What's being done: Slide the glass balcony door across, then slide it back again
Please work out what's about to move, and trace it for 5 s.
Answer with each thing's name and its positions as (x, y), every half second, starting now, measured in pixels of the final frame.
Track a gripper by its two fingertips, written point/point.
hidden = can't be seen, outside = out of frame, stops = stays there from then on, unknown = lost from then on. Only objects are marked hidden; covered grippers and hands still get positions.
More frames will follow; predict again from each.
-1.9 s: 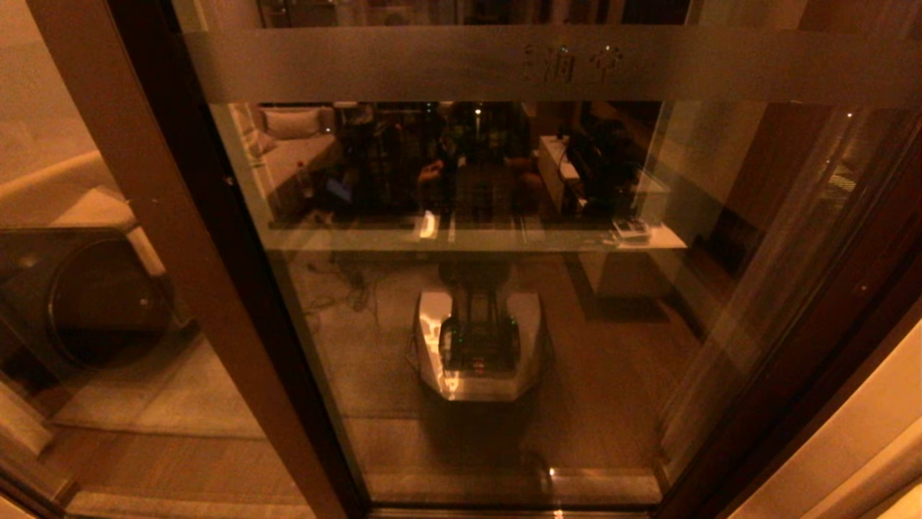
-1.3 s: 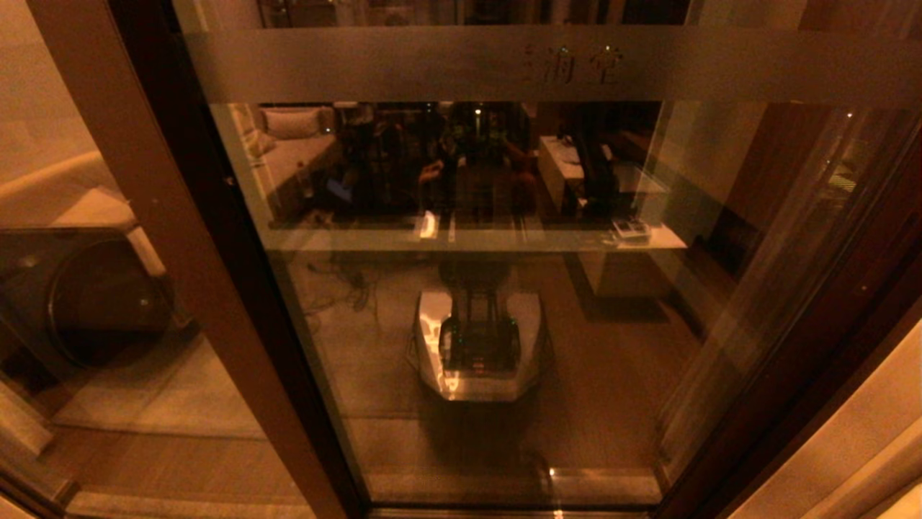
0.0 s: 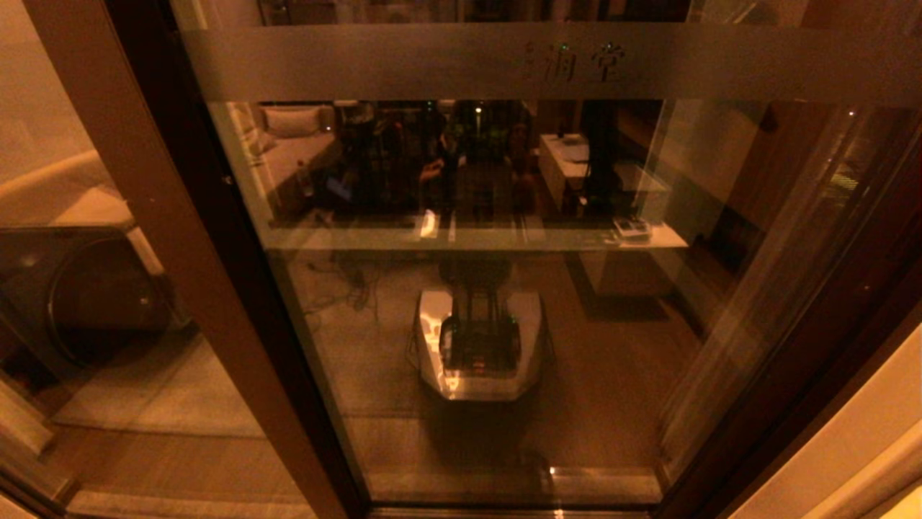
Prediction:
robot's right gripper: outside outside outside outside (910, 230)/(913, 230) (887, 225)/(889, 225) (865, 225)/(867, 225) (850, 225)/(852, 225) (864, 224)/(867, 224) (847, 226)/(849, 226) (838, 226)/(840, 226)

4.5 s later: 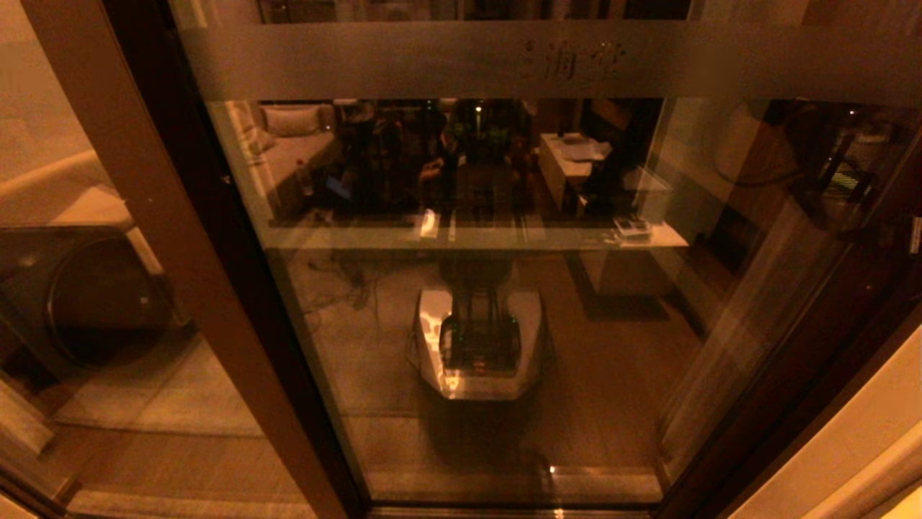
robot's right gripper: (848, 226)/(850, 226) (839, 226)/(841, 226) (831, 223)/(833, 223) (829, 224)/(830, 224) (822, 226)/(824, 226) (826, 226)/(828, 227) (850, 225)/(852, 225) (844, 226)/(847, 226) (826, 223)/(828, 223) (822, 222)/(824, 222) (814, 224)/(816, 224)

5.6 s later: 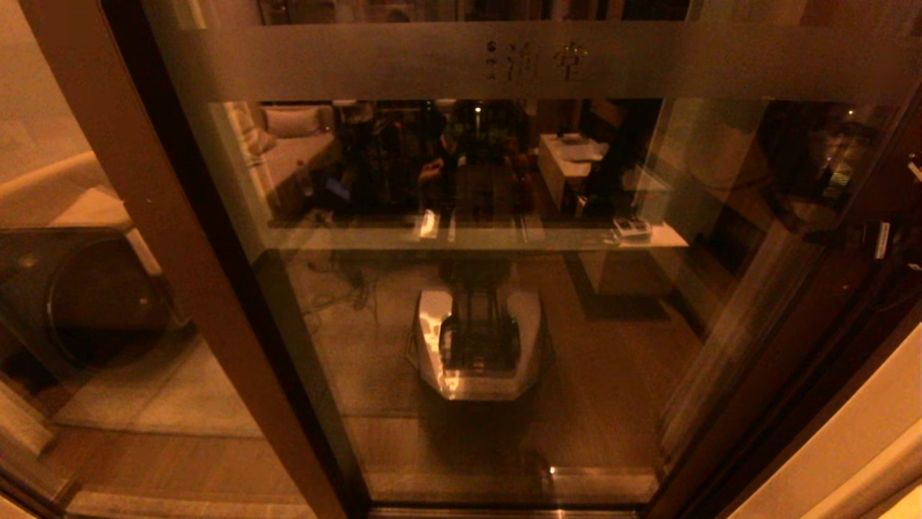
sliding glass door: (530, 238) (524, 238) (511, 238) (508, 238) (504, 238) (501, 238) (501, 238) (501, 238) (500, 238) (493, 238) (483, 238)
robot's right gripper: (805, 227)/(807, 227) (792, 229)/(794, 229) (785, 230)/(787, 230) (799, 231)/(801, 231) (854, 232)/(856, 233) (869, 231)/(871, 231) (881, 222)/(883, 222) (856, 211)/(858, 211) (815, 203)/(817, 203) (805, 204)/(807, 205) (793, 206)/(795, 206)

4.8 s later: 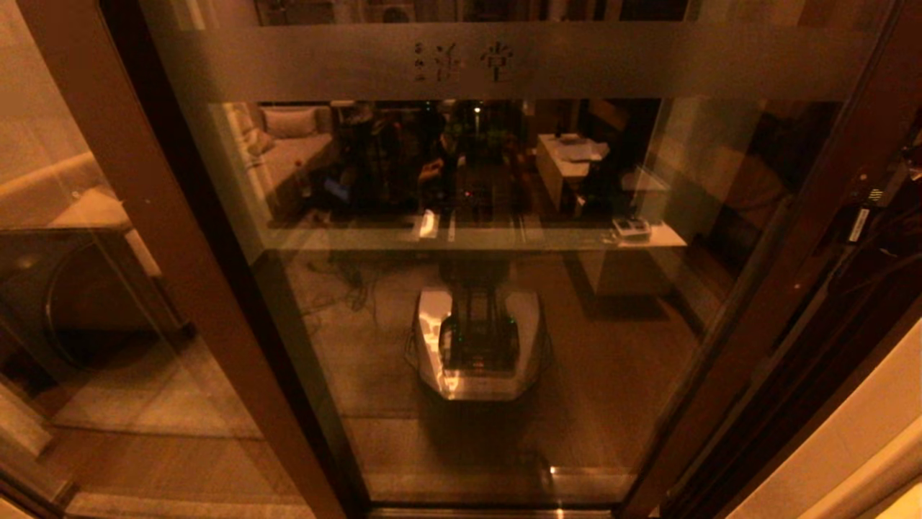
sliding glass door: (488, 238) (475, 238) (461, 238) (450, 238) (443, 238) (435, 238) (423, 238) (410, 238) (398, 238) (386, 238) (375, 238)
robot's right gripper: (796, 206)/(798, 206) (787, 205)/(789, 205) (766, 209)/(768, 209) (749, 210)/(751, 210) (737, 211)/(739, 211) (725, 208)/(728, 208) (718, 214)/(720, 214) (698, 215)/(700, 215) (682, 215)/(684, 215) (661, 215)/(663, 215) (641, 214)/(643, 214)

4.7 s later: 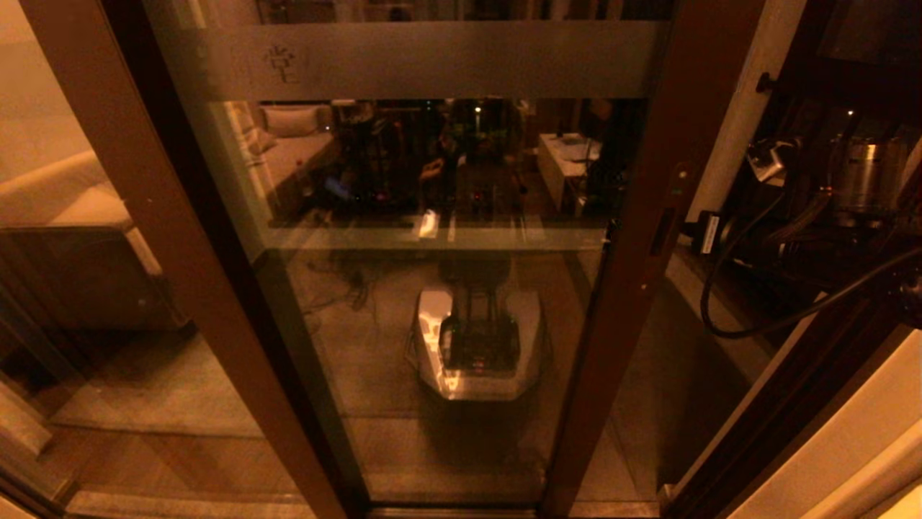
sliding glass door: (382, 238) (372, 238) (361, 238) (353, 238) (348, 238) (342, 238) (328, 238) (317, 238) stops
robot's right gripper: (655, 215)/(657, 215) (631, 214)/(633, 214) (618, 215)/(620, 215) (602, 215)/(604, 215) (593, 211)/(595, 211) (577, 213)/(578, 213) (561, 218)/(563, 218) (567, 217)/(569, 217) (577, 207)/(579, 207) (576, 204)/(578, 204) (557, 195)/(559, 195)

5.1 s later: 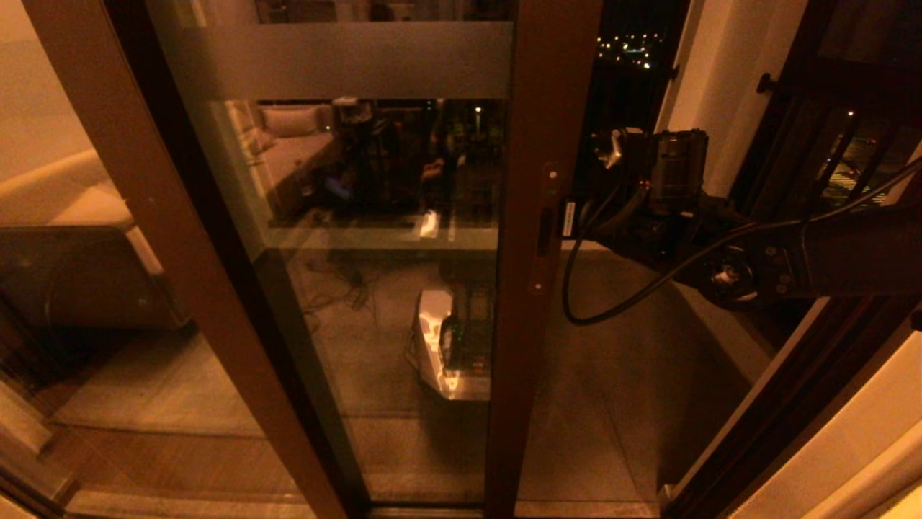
sliding glass door: (314, 238) (313, 238) (307, 238) (290, 238) (272, 238) stops
robot's right gripper: (549, 195)/(551, 195) (531, 203)/(533, 203) (511, 206)/(513, 206) (493, 213)/(495, 213) (478, 221)/(480, 221) (504, 233)/(506, 233) (696, 216)/(699, 215) outside outside outside outside

